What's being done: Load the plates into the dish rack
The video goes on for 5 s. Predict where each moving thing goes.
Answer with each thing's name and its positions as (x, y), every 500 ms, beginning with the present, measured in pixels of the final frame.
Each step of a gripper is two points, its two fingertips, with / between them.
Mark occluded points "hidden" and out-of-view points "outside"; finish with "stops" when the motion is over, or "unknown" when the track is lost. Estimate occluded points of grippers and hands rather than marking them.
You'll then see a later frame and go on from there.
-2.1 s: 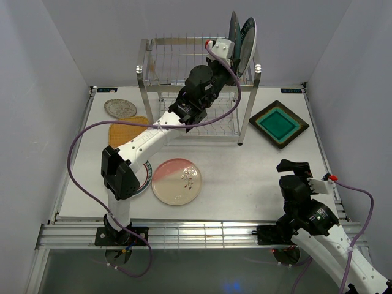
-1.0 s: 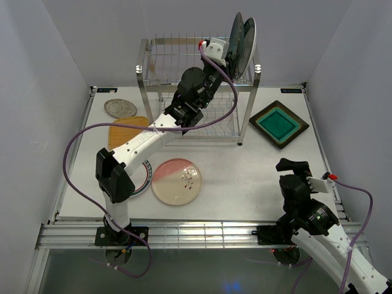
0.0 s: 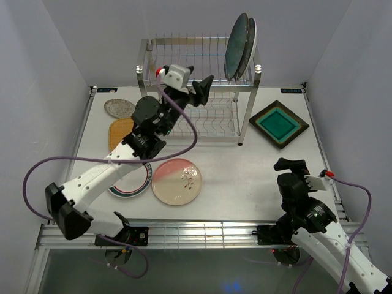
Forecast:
pink and cream plate: (177, 181) (177, 181) (177, 181) (177, 181) (177, 181) (177, 180) (177, 177) (180, 177) (180, 176) (180, 176) (182, 173)
left gripper: (193, 67)/(213, 75) (162, 113)/(187, 130) (162, 144)/(186, 172) (179, 159)/(187, 194) (187, 171)/(193, 205) (190, 179)/(194, 199) (190, 185)/(192, 192) (190, 186)/(191, 191) (190, 186)/(191, 191) (192, 186)/(194, 193) (195, 185)/(196, 191)
right gripper: (274, 167)/(284, 178) (261, 162)/(269, 174) (241, 160)/(250, 170) (238, 162)/(248, 174) (239, 165)/(249, 176) (241, 166)/(251, 179) (240, 167)/(250, 180) (234, 169)/(245, 180) (220, 171)/(233, 181) (215, 170)/(228, 180) (214, 170)/(227, 179)

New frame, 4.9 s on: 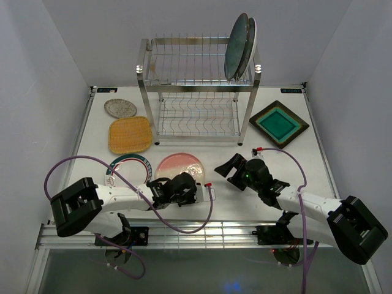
pink and cream plate: (180, 175) (188, 170) (188, 170) (188, 170) (187, 170) (187, 170) (186, 170) (186, 169) (185, 169) (185, 170) (186, 173)
left gripper: (195, 186)/(196, 191) (194, 185)/(196, 190) (194, 185)/(195, 190) (192, 185)/(194, 190) (191, 184)/(192, 190) (190, 184)/(191, 189) (189, 182)/(191, 193) (190, 179)/(192, 198) (191, 178)/(193, 203) (193, 183)/(194, 208) (192, 181)/(193, 200)
right gripper: (214, 170)/(227, 179) (212, 170)/(224, 180) (207, 171)/(220, 181) (203, 173)/(215, 182) (202, 174)/(212, 182) (202, 175)/(210, 182) (201, 176)/(207, 181) (201, 176)/(206, 180) (200, 176)/(204, 179) (200, 175)/(204, 179) (200, 178)/(205, 182)

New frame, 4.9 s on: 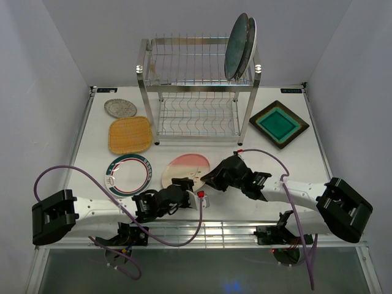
pink and cream plate: (186, 173) (186, 172) (187, 172) (187, 171) (186, 170) (184, 171) (184, 171) (191, 168) (198, 161) (204, 144) (207, 108)
left gripper: (192, 181)/(194, 200) (190, 181)/(192, 196) (188, 181)/(191, 192) (187, 181)/(190, 188) (187, 179)/(189, 187) (186, 178)/(188, 184) (186, 178)/(188, 184) (189, 174)/(191, 179) (194, 166)/(196, 170) (199, 148)/(203, 153) (200, 113)/(207, 119)
right gripper: (200, 178)/(205, 182) (200, 178)/(204, 182) (199, 177)/(204, 181) (199, 176)/(203, 181) (200, 174)/(209, 184) (207, 171)/(219, 183) (219, 166)/(233, 180) (225, 166)/(237, 182) (227, 168)/(239, 183) (230, 167)/(240, 183) (232, 167)/(241, 183)

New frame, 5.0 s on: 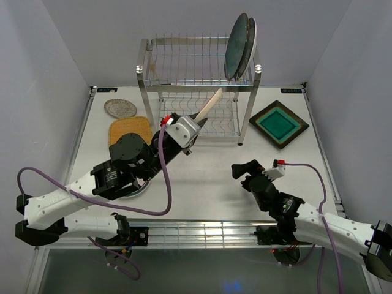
pink and cream plate: (206, 108) (222, 75) (249, 49) (239, 36) (225, 25) (215, 23) (226, 33) (226, 39) (225, 40) (227, 44) (228, 45)
left gripper: (200, 113)/(207, 119) (216, 82)/(224, 86) (242, 57)/(249, 60) (234, 41)/(242, 43) (221, 28)/(230, 28) (211, 19)/(221, 17) (222, 36)/(230, 35) (223, 43)/(231, 43) (222, 42)/(230, 42) (223, 44)/(231, 44) (223, 46)/(232, 46)
right gripper: (232, 167)/(241, 183) (233, 167)/(242, 183) (235, 167)/(243, 183) (236, 165)/(245, 182) (237, 165)/(246, 183) (238, 165)/(247, 183) (239, 167)/(248, 185) stops

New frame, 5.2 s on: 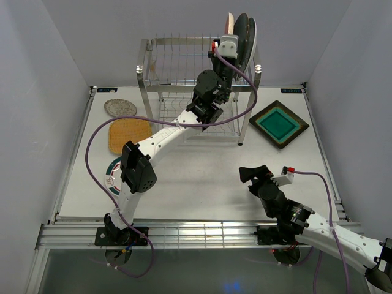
white plate with green and red rim: (129, 175) (129, 175) (129, 175) (129, 175) (129, 175) (129, 175) (129, 175) (128, 175) (126, 173) (124, 172) (125, 168)
left gripper: (223, 46)/(233, 46) (216, 43)/(236, 44) (186, 47)/(205, 49) (135, 87)/(160, 93) (140, 125)/(162, 147) (150, 155)/(168, 187) (150, 168)/(167, 194) (149, 173)/(160, 191) (147, 177)/(152, 185) (144, 179)/(148, 185) (141, 176)/(145, 180)
right gripper: (239, 168)/(249, 186) (239, 168)/(248, 186) (238, 170)/(248, 187) (236, 172)/(247, 189) (230, 175)/(243, 191) (225, 178)/(240, 193) (224, 179)/(239, 194) stops

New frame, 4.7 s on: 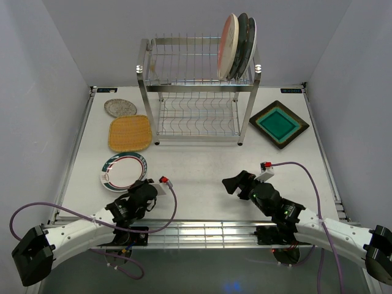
white plate with green and red rim: (124, 172) (124, 163) (121, 149) (113, 131) (108, 106) (130, 81) (163, 56) (191, 27) (205, 29) (211, 28) (215, 27)
left gripper: (143, 180)/(147, 184) (139, 172)/(143, 176) (134, 160)/(138, 164) (125, 144)/(130, 147) (120, 122)/(125, 124) (135, 100)/(142, 102) (162, 79)/(170, 81) (188, 51)/(197, 50) (203, 44)/(211, 43) (208, 39)/(216, 38) (212, 35)/(220, 35)
right gripper: (222, 181)/(238, 195) (222, 181)/(237, 195) (222, 181)/(237, 195) (222, 181)/(237, 195) (222, 181)/(237, 195) (222, 180)/(237, 194) (223, 177)/(239, 192) (226, 174)/(241, 191) stops

